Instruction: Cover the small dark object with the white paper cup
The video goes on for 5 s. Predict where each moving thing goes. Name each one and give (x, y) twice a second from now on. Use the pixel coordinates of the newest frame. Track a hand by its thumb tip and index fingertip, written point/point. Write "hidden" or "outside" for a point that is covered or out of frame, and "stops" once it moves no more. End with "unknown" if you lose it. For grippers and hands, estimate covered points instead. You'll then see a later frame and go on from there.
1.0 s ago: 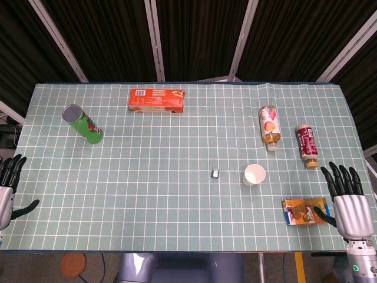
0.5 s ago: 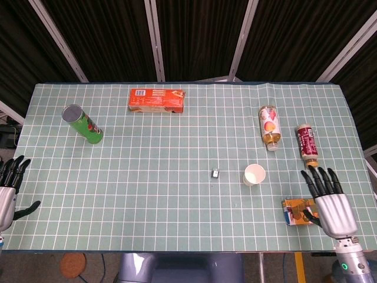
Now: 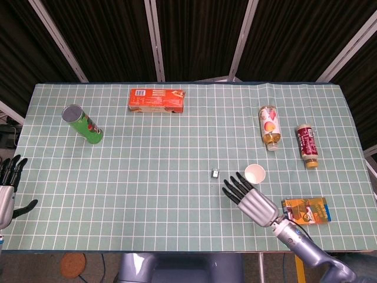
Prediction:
white paper cup: (254, 175) (254, 175) (256, 174) (259, 175) (257, 175) (241, 178) (242, 179) (245, 180) (248, 178) (249, 179) (245, 179)
right robot hand: (242, 200)/(223, 188) (243, 192)/(220, 183) (250, 189)/(232, 177) (259, 186)/(241, 178) (254, 187)/(237, 176) (243, 186)/(230, 167) (243, 187)/(230, 165) (248, 193)/(228, 165) (245, 191)/(223, 175) (244, 189)/(224, 180) (240, 188)/(222, 178)

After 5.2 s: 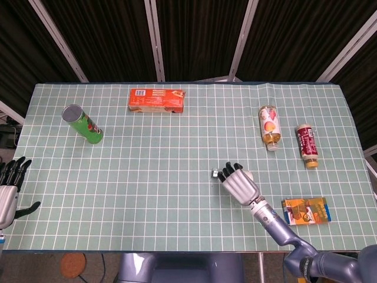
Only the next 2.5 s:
white paper cup: (242, 178) (220, 162) (213, 164) (214, 167) (215, 171) (215, 171)
right robot hand: (237, 187)/(219, 175) (216, 170)/(211, 150) (207, 169)/(204, 150) (208, 173)/(206, 149) (227, 182)/(223, 147) (253, 188)/(249, 147)

